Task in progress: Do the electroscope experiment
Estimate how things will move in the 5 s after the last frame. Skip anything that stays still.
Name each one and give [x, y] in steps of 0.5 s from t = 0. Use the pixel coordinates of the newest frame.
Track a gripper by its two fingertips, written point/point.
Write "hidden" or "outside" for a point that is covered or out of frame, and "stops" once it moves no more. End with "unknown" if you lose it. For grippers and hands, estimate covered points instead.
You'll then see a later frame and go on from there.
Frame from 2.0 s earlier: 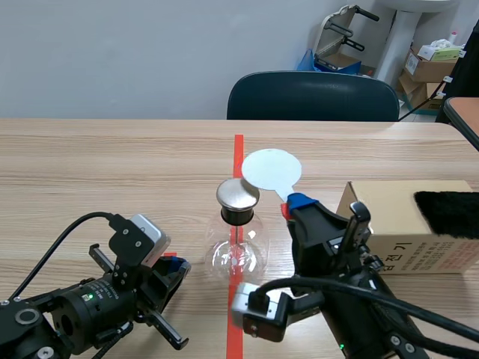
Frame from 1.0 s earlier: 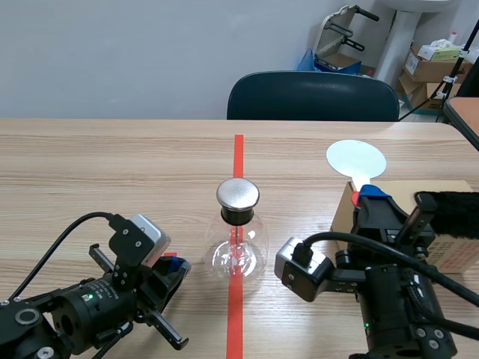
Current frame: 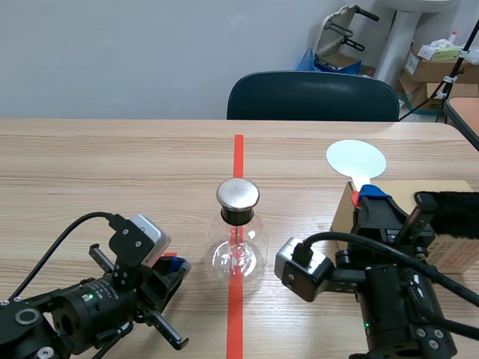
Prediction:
white round paddle with red-taped handle: [357, 168] [357, 168] [378, 195] [412, 187] [403, 208] [401, 218] [404, 217] [402, 219] stops
robot's left gripper: [187, 265]/[187, 265] [187, 265]/[187, 265] [174, 264]/[174, 265] [168, 250]/[185, 275] [160, 227]/[179, 272] [155, 220]/[172, 273] [153, 227]/[169, 281] stops
robot's right gripper: [365, 196]/[365, 196] [365, 196]/[365, 196] [394, 223]/[395, 222] [433, 216]/[434, 215] [418, 243]/[419, 242] [420, 244]/[421, 243] [422, 244]/[423, 243] [412, 258]/[435, 227] [406, 267]/[445, 215] stops

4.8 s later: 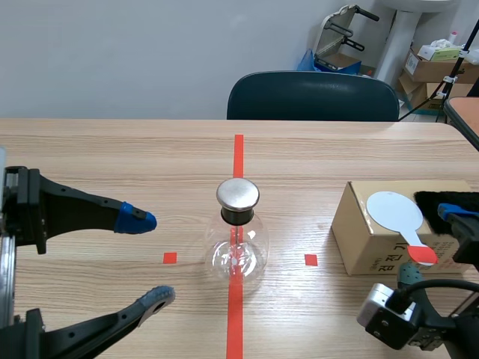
robot's left gripper: [153, 227]/[169, 281] [153, 227]/[169, 281] [153, 227]/[169, 281] [153, 227]/[169, 281] [153, 227]/[169, 281] [153, 227]/[169, 281] [153, 227]/[169, 281] [153, 227]/[169, 281] [173, 210]/[199, 254] [101, 129]/[140, 148] [66, 156]/[108, 173]
robot's right gripper: [406, 267]/[445, 215] [406, 267]/[445, 215] [406, 267]/[445, 215] [406, 267]/[445, 215] [403, 275]/[438, 221] [402, 278]/[436, 224] [402, 278]/[436, 224] [407, 279]/[446, 226] [425, 321]/outside [398, 253]/outside [375, 268]/[430, 187]

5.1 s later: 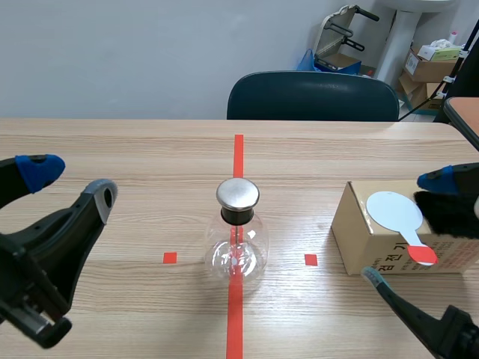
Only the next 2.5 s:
robot's left gripper: [64, 168]/[106, 185] [77, 180]/[121, 210] [78, 182]/[122, 213] stops
robot's right gripper: [369, 277]/[418, 193] [349, 301]/[391, 211] stops

